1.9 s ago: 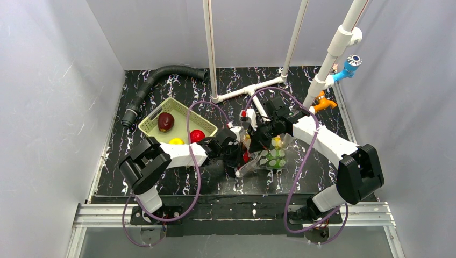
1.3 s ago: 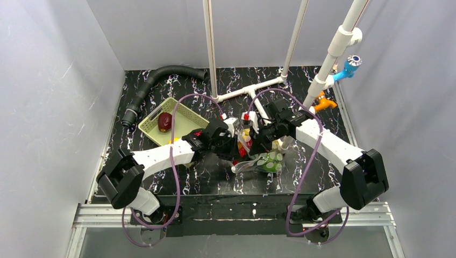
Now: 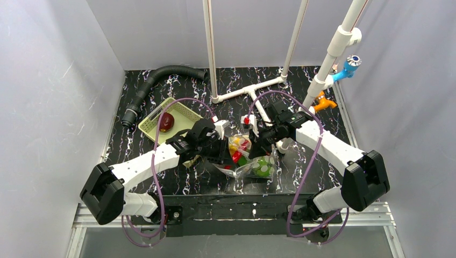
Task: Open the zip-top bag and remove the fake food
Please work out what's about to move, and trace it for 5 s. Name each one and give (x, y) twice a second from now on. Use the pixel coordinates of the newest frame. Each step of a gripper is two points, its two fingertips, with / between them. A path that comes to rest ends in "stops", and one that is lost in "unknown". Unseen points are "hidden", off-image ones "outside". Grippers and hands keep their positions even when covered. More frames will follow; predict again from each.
red chili pepper: (234, 158) (232, 163) (229, 165) (223, 171) (216, 178) (209, 175) (203, 165) (197, 155) (187, 136) (188, 140) (188, 140)
robot's left gripper: (232, 163)/(234, 164) (232, 164)/(234, 164) (227, 169)/(229, 169) (216, 181)/(217, 181) (206, 188)/(207, 189) (202, 187)/(203, 187) (197, 176)/(199, 176) (192, 162)/(194, 162) (183, 144)/(186, 143) (173, 140)/(191, 132) (179, 140)/(198, 135)

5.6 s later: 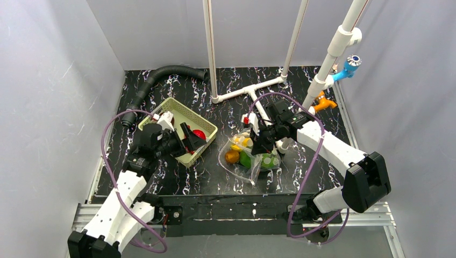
robot's left gripper: (192, 147)/(206, 141) (209, 155)/(221, 152) (218, 157)/(229, 154) (224, 160)/(236, 158) (227, 162)/(239, 159) (229, 163)/(242, 161) (228, 162)/(242, 165) (230, 157)/(241, 167) (232, 146)/(241, 158) (230, 143)/(240, 157) (236, 143)/(245, 157)

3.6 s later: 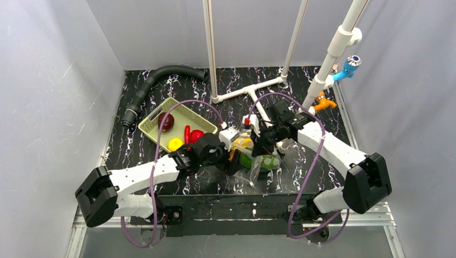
robot's left gripper: (230, 157)/(242, 167) (232, 146)/(241, 158) (230, 143)/(240, 157) (235, 143)/(245, 157) (238, 145)/(244, 154) (233, 153)/(239, 163) (231, 157)/(237, 167) (230, 161)/(236, 169) (228, 158)/(234, 161) (226, 158)/(232, 159) (222, 160)/(230, 162)

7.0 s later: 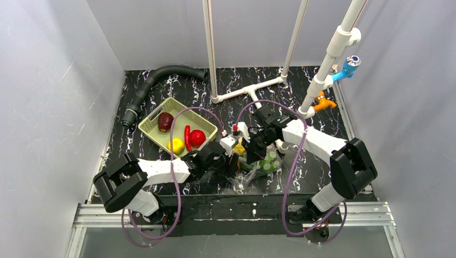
orange-brown oval fake fruit: (237, 165) (234, 167) (232, 169) (230, 171) (234, 170) (238, 171) (240, 170) (237, 165) (225, 160) (206, 149) (192, 140)
robot's left gripper: (229, 161)/(238, 168) (228, 159)/(236, 165) (225, 163)/(233, 168) (222, 167)/(229, 172) (224, 166)/(231, 171) (226, 167)/(235, 173) (231, 167)/(241, 174) (233, 169)/(241, 174) (230, 162)/(238, 168) (216, 158)/(224, 163) (192, 146)/(202, 149)

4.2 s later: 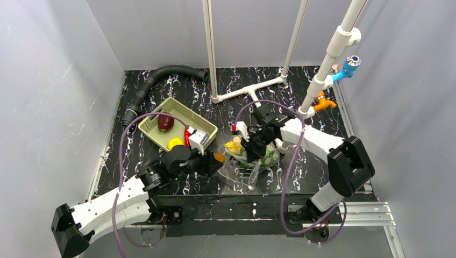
orange-brown oval fake fruit: (218, 158) (197, 143) (187, 137) (182, 134) (184, 136) stops
robot's left gripper: (213, 158)/(222, 162) (190, 145)/(200, 148) (178, 140)/(188, 140) (178, 139)/(188, 137) (170, 133)/(190, 130) (171, 130)/(191, 126) (182, 140)/(198, 135) (189, 148)/(202, 142) (200, 157)/(214, 154) (205, 160)/(219, 158) (213, 163)/(227, 163)

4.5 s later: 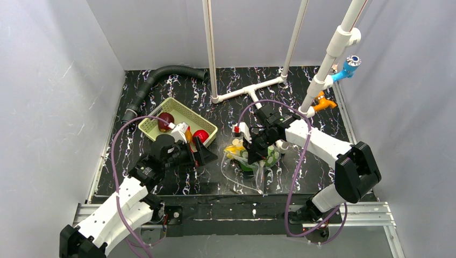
robot's left gripper: (203, 159)/(217, 156) (210, 161)/(223, 160) (219, 165)/(233, 165) (222, 166)/(236, 167) (225, 167)/(239, 170) (226, 168)/(240, 173) (228, 170)/(242, 176) (229, 170)/(243, 177) (230, 170)/(244, 178) (231, 170)/(245, 180) (232, 162)/(249, 172)

